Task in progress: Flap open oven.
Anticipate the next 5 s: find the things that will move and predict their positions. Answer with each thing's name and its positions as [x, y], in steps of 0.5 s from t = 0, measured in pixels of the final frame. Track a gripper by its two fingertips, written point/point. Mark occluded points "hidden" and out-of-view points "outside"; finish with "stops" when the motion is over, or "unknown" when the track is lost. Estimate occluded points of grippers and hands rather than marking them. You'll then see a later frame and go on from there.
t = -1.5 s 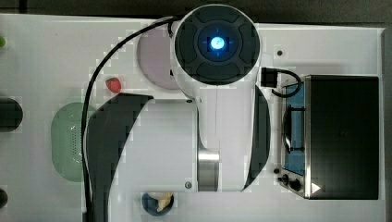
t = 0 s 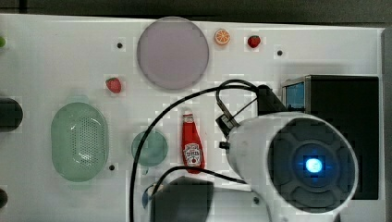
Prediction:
blue oven door with black handle: [294, 127] [294, 127] [294, 127] [294, 127] [293, 127] [288, 127] [283, 127] [276, 127] [262, 127] stops
robot gripper: [269, 153]/[292, 134] [304, 155]/[315, 133] [315, 148]/[319, 125] [303, 140]/[304, 120] [293, 137]/[294, 120] [283, 133]/[285, 121] [274, 130]/[276, 122] [263, 127]/[265, 122] [247, 127]/[247, 121] [239, 125]/[239, 120] [233, 125]/[238, 118]

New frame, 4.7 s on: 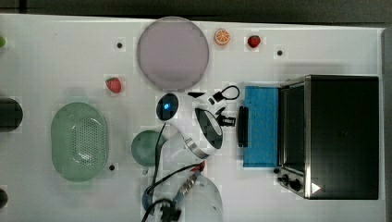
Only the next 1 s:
robot gripper: [235, 124]/[235, 120] [233, 126]/[242, 117] [232, 130]/[251, 114]

